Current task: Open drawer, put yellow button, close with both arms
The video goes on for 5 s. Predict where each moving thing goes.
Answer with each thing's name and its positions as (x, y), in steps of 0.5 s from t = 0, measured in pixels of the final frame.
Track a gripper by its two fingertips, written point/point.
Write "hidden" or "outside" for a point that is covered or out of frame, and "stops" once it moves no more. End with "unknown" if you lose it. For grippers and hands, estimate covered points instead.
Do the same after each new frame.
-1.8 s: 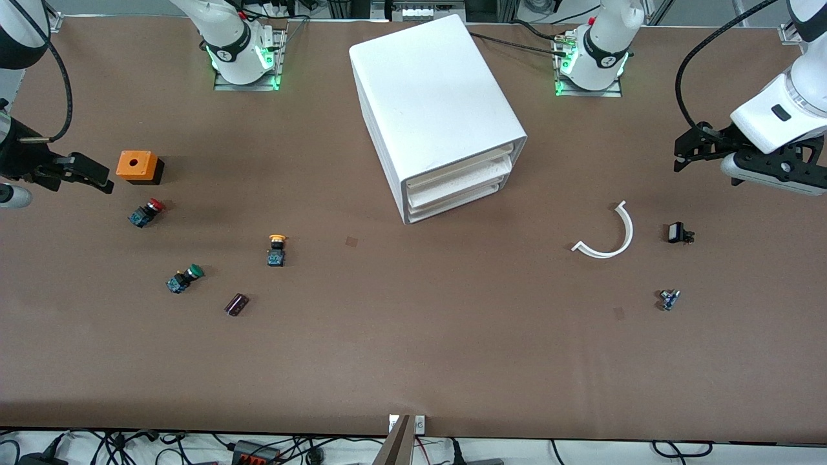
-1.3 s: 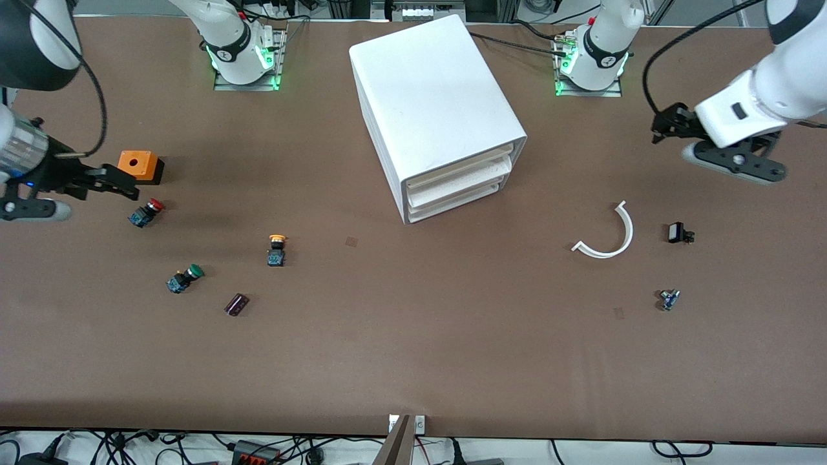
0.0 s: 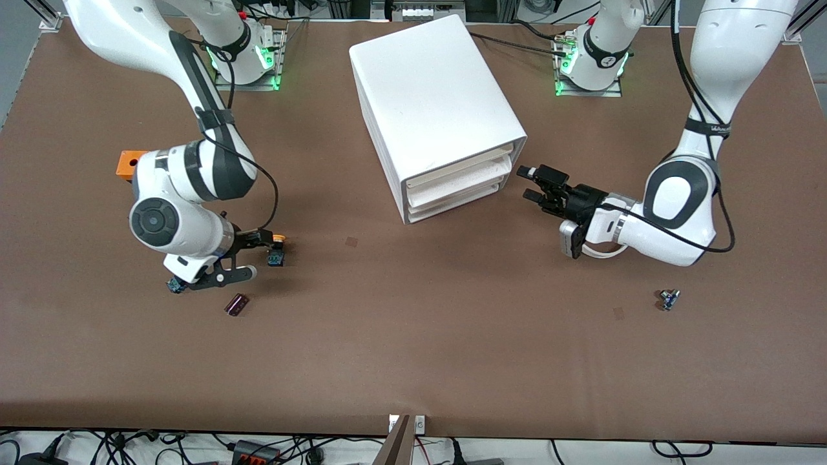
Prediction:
yellow push button: (277, 249) (277, 249) (277, 249) (277, 249) (272, 258) (277, 273) (318, 262) (381, 224) (427, 202) (454, 198) (469, 199)
white drawer: (442, 132) (442, 132) (442, 132) (442, 132) (447, 142) (461, 167) (469, 182) stops
robot's left gripper: (518, 171)/(523, 192) (492, 164)/(494, 182) (483, 155)/(484, 169) (476, 154)/(476, 159) (483, 166)/(483, 170) (506, 206)/(507, 210) (523, 216)/(525, 231) (563, 206)/(582, 223) (599, 214)/(635, 224) (634, 247)/(678, 254) (633, 252)/(676, 258)
robot's right gripper: (227, 250)/(264, 243) (246, 257)/(280, 251) (252, 255)/(285, 249) (261, 252)/(284, 248) (265, 254)/(279, 251) (257, 282)/(275, 279) (306, 268)/(325, 262) (373, 222)/(392, 215) (425, 197)/(443, 188) (442, 200)/(459, 192) (457, 203)/(474, 195)

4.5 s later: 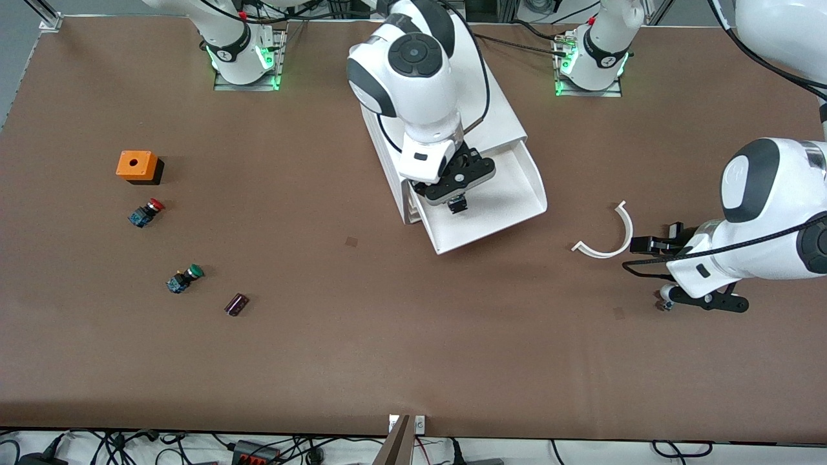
yellow push button: (456, 198) (469, 199) (478, 198) (477, 199) (477, 199) (477, 199) (477, 199) (477, 199) (474, 196) hidden hidden
white drawer: (469, 182) (469, 182) (469, 182) (469, 182) (469, 182) (469, 182) (469, 182) (469, 182) (467, 178) (458, 161) (448, 143)
robot's left gripper: (634, 248)/(678, 254) (633, 252)/(676, 258) (629, 251)/(671, 257) (628, 251)/(671, 257) (628, 262)/(671, 269) (623, 272)/(666, 277) (566, 269)/(608, 263) (503, 268)/(541, 259) (478, 242)/(515, 232) (468, 214)/(503, 204) (452, 190)/(488, 183)
robot's right gripper: (443, 201)/(460, 192) (458, 203)/(475, 196) (466, 202)/(482, 194) (462, 202)/(486, 191) (448, 203)/(486, 186) (413, 208)/(458, 194) (306, 246)/(354, 238) (212, 269)/(259, 269) (160, 272)/(208, 277) (72, 244)/(120, 255) (10, 208)/(63, 216)

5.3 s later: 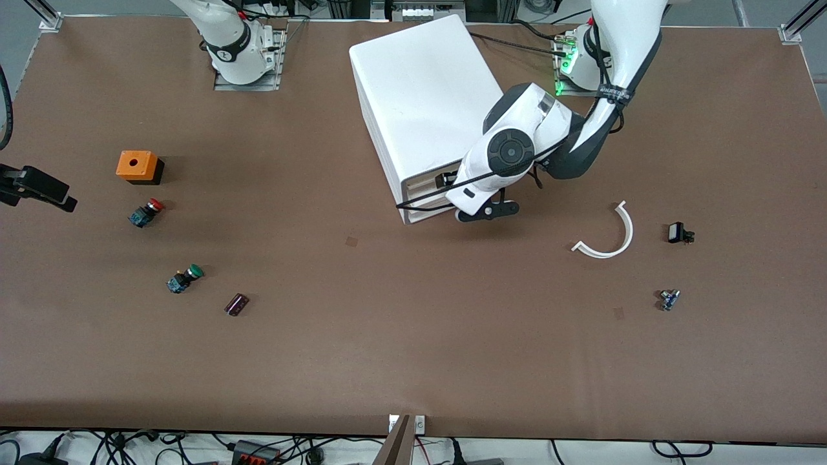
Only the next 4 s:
robot's left gripper: (447, 183)/(483, 177) (449, 184)/(485, 178) (513, 229)/(551, 218) (579, 230)/(625, 231) (669, 210)/(722, 220) (693, 174)/(746, 184) (687, 172)/(740, 182) stops
robot's right gripper: (19, 201)/(72, 207) (20, 194)/(73, 198) (35, 172)/(86, 177) (40, 169)/(91, 173) stops

